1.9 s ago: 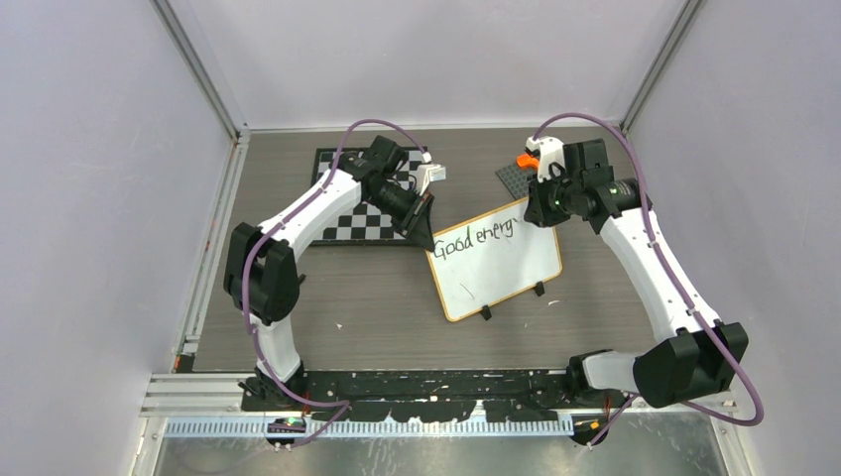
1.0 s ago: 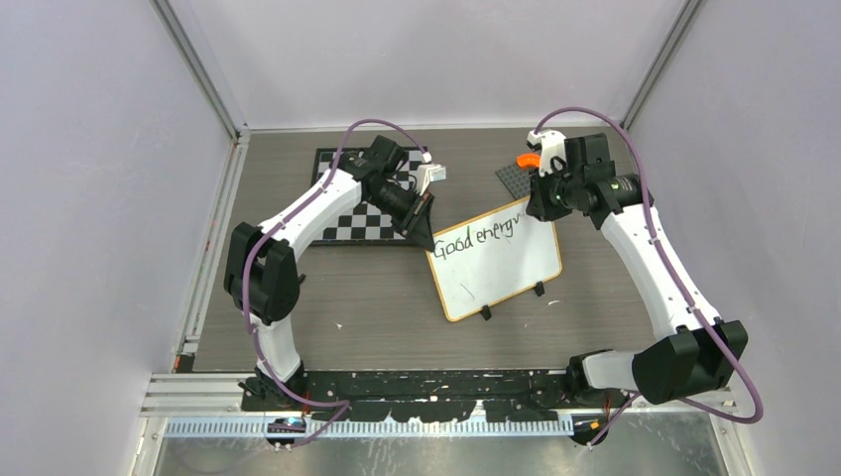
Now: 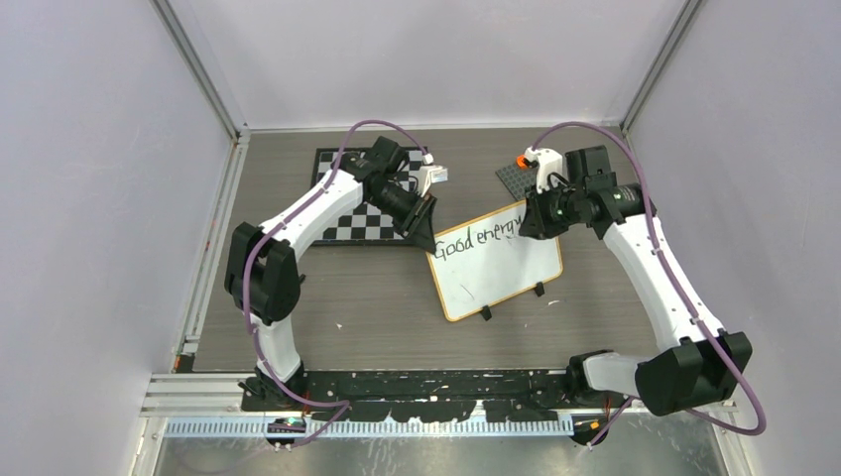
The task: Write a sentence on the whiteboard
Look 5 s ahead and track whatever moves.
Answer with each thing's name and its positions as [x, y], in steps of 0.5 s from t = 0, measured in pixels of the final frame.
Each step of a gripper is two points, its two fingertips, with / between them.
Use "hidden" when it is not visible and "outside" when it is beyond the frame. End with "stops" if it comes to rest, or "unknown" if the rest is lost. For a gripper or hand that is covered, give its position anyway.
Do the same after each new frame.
whiteboard marker pen: [528, 231] [514, 246] [492, 273] [490, 275] [490, 272] [488, 266] [485, 263] [488, 271] [487, 282] [483, 285] [485, 278]
robot's right gripper: [523, 232]/[526, 230] [504, 245]/[507, 243] [484, 278]/[485, 276] [484, 274]/[486, 271] [486, 271]/[488, 268] [485, 265]/[487, 263] [482, 262]/[484, 259] [481, 268]/[483, 265] [485, 284]/[486, 281] [479, 286]/[481, 283] [482, 276]/[484, 273]

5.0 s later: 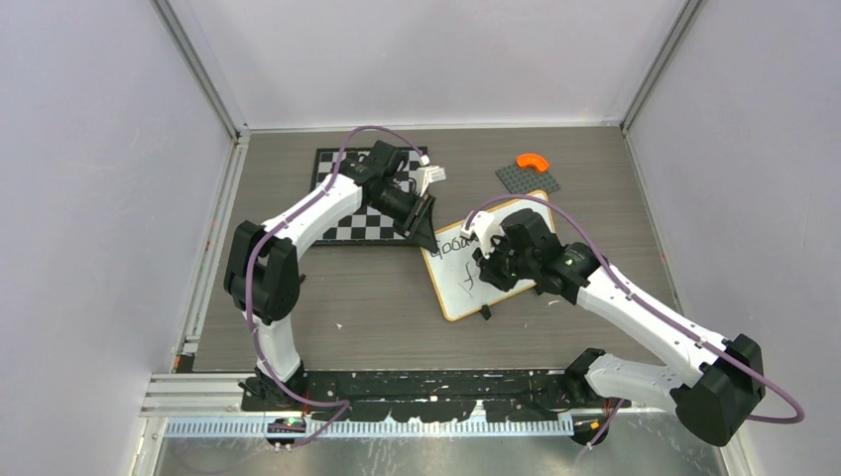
whiteboard marker pen: [485, 277] [493, 274] [494, 264] [493, 264] [497, 277] [502, 272] stops
robot's right gripper: [483, 275]/[485, 272] [489, 273]/[491, 271] [489, 263]/[491, 260] [490, 264]/[492, 261] [494, 278]/[496, 275] [500, 272]/[502, 270] [497, 266]/[499, 263] [494, 269]/[496, 266] [504, 271]/[506, 268] [500, 264]/[502, 261] [497, 268]/[500, 265]

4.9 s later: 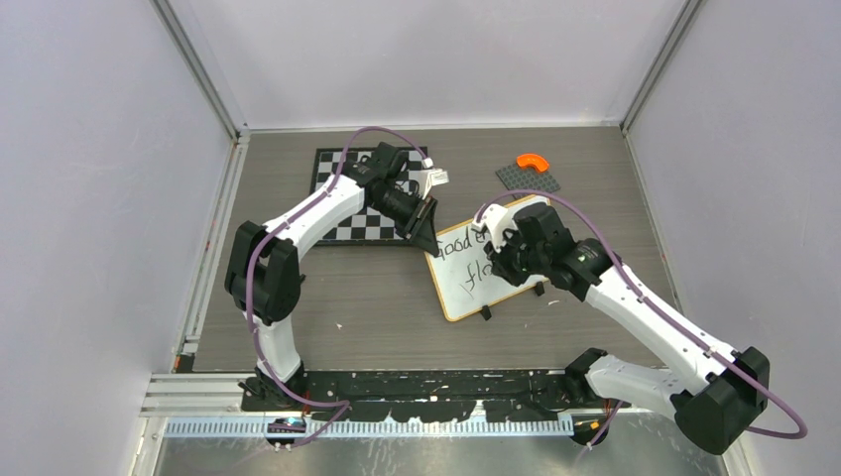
whiteboard marker pen: [501, 268] [514, 263] [511, 263] [515, 267] [516, 261] [519, 263] [517, 261] [527, 258] [532, 252] [531, 251] [528, 258]
robot's right gripper: [496, 269]/[498, 266] [509, 261]/[512, 258] [507, 262]/[510, 259] [512, 267]/[515, 264] [513, 255]/[516, 253] [519, 265]/[521, 262] [515, 257]/[518, 255] [525, 257]/[528, 254] [530, 250]/[533, 248] [524, 251]/[527, 249] [527, 260]/[530, 258]

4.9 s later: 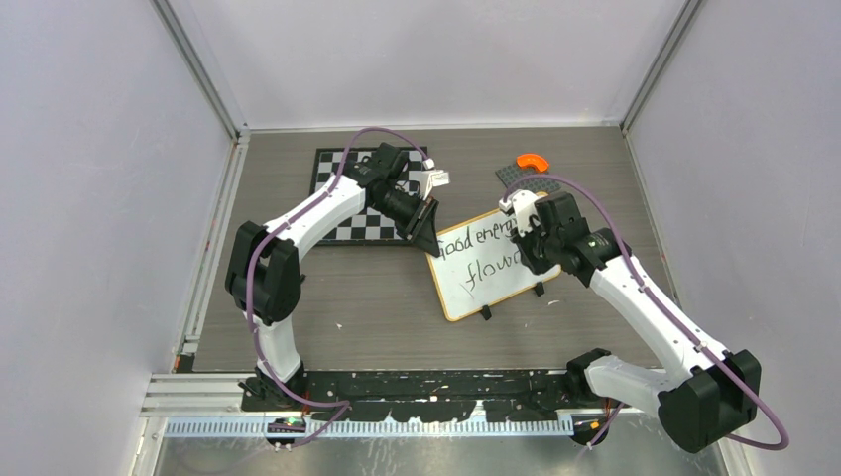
whiteboard marker pen: [528, 258] [530, 262] [527, 267] [540, 264] [539, 264] [525, 252] [511, 240] [503, 234] [503, 233] [501, 216] [498, 191]
small black marker cap: [298, 281] [298, 281] [298, 281] [298, 281] [298, 281] [298, 281] [298, 281] [298, 281] [297, 282] [313, 256] [331, 211]
robot's left gripper: [439, 253]/[440, 254] [439, 253]/[440, 254] [438, 253]/[440, 254] [439, 253]/[440, 254] [438, 252]/[441, 255] [426, 222]/[436, 233] [304, 230]/[315, 232] [283, 275]/[294, 282] [300, 279]/[307, 286] [313, 277]/[315, 279] [337, 201]/[340, 201]
robot's right gripper: [526, 260]/[528, 258] [531, 262]/[534, 260] [523, 270]/[526, 268] [536, 264]/[539, 262] [535, 264]/[538, 262] [521, 247]/[523, 245] [504, 240]/[507, 238] [496, 231]/[499, 229] [497, 231]/[500, 229] [497, 225]/[500, 223] [497, 192]/[500, 190]

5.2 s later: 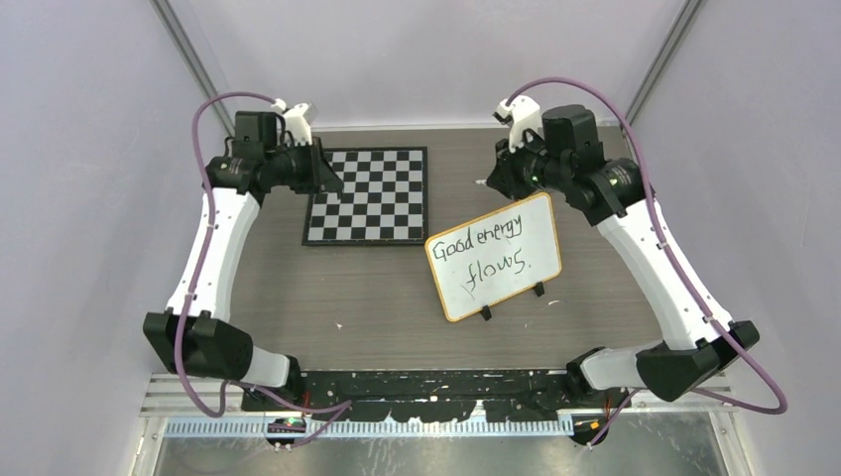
whiteboard marker pen: [497, 181] [428, 185] [419, 179] [441, 159] [452, 155] [418, 224] [406, 237] [406, 237] [406, 238] [406, 239] [418, 237]
small black marker cap: [336, 192] [344, 174] [345, 176] [341, 186] [342, 204] [369, 249] [373, 250] [376, 249] [377, 249] [378, 250] [395, 245]
robot's left gripper: [339, 183]/[342, 183] [335, 163]/[335, 160] [342, 163]/[341, 160] [345, 162]/[345, 160] [342, 194]/[344, 196] [372, 245]/[372, 249] [374, 251]/[374, 255] [376, 251]/[377, 255] [377, 252]/[377, 256] [379, 252]/[379, 256] [385, 248]/[386, 252]
robot's right gripper: [489, 181]/[493, 179] [424, 179]/[426, 175] [382, 203]/[383, 200] [389, 201]/[390, 197] [449, 152]/[453, 149] [412, 224]/[415, 223] [405, 234]/[407, 234] stops

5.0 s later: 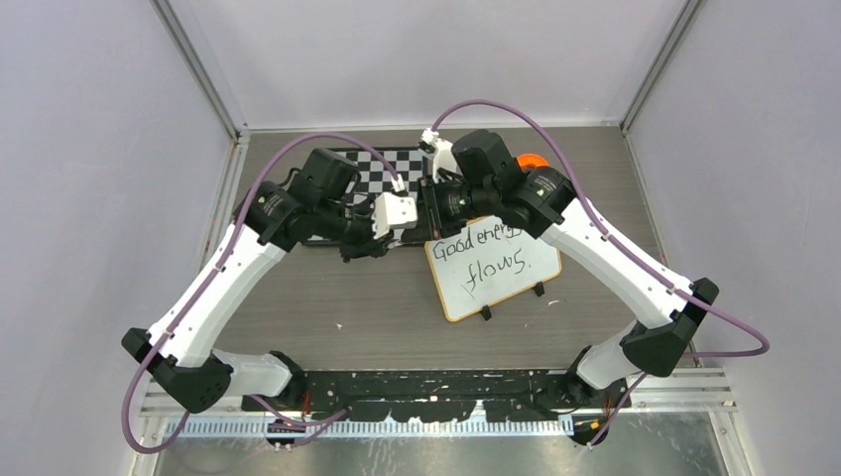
whiteboard marker pen: [418, 237] [430, 231] [434, 225] [433, 210] [429, 178] [422, 179] [423, 183] [418, 205] [420, 214] [424, 223] [427, 233]
small black marker cap: [396, 245] [410, 239] [414, 233] [411, 217] [404, 184] [396, 182] [397, 186] [393, 212] [396, 221] [401, 232] [406, 243]
robot's left gripper: [385, 248]/[386, 252] [392, 244]/[393, 248] [387, 233]/[389, 236] [365, 198]/[383, 230] [350, 180]/[360, 179] [371, 176]/[373, 176] [381, 193]/[388, 215] [382, 215]/[387, 234] [390, 225]/[391, 232] [396, 234]/[398, 238] [405, 254]/[406, 256]
robot's right gripper: [405, 238]/[408, 237] [402, 240]/[405, 239] [397, 230]/[400, 231] [423, 215]/[426, 216] [428, 175]/[428, 176] [421, 176]/[421, 178] [422, 182]/[422, 184] [418, 203]/[418, 205] [416, 215]/[416, 217] [418, 222]/[419, 223] [422, 240]/[423, 240]

